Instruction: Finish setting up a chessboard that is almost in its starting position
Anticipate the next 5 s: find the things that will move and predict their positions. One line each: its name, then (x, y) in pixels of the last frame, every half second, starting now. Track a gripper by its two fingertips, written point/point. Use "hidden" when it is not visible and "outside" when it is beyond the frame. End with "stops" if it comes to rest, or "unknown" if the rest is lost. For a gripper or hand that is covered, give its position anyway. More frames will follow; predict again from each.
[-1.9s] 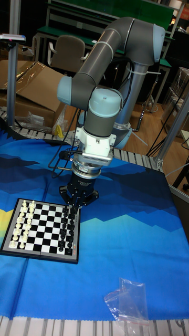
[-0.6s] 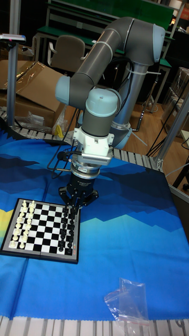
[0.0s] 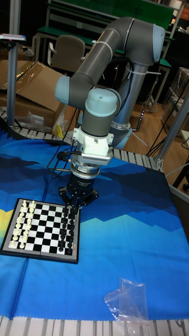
black two-finger gripper: (71, 214)/(76, 215) (70, 214)/(76, 215) (70, 214)/(75, 215) (70, 214)/(75, 215) (70, 214)/(75, 214) (70, 213)/(75, 214) (70, 213)/(75, 214) (70, 213)/(75, 214) (70, 212)/(75, 213) (72, 210)/(77, 211) (77, 207)/(82, 208)

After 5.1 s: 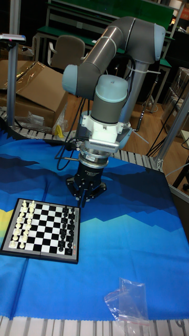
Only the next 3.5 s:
black two-finger gripper: (78, 206)/(83, 207) (80, 207)/(84, 208) (82, 208)/(86, 208) (88, 202)/(91, 202) (98, 189)/(101, 190) (98, 187)/(100, 188) (98, 185)/(100, 186) (97, 184)/(100, 185)

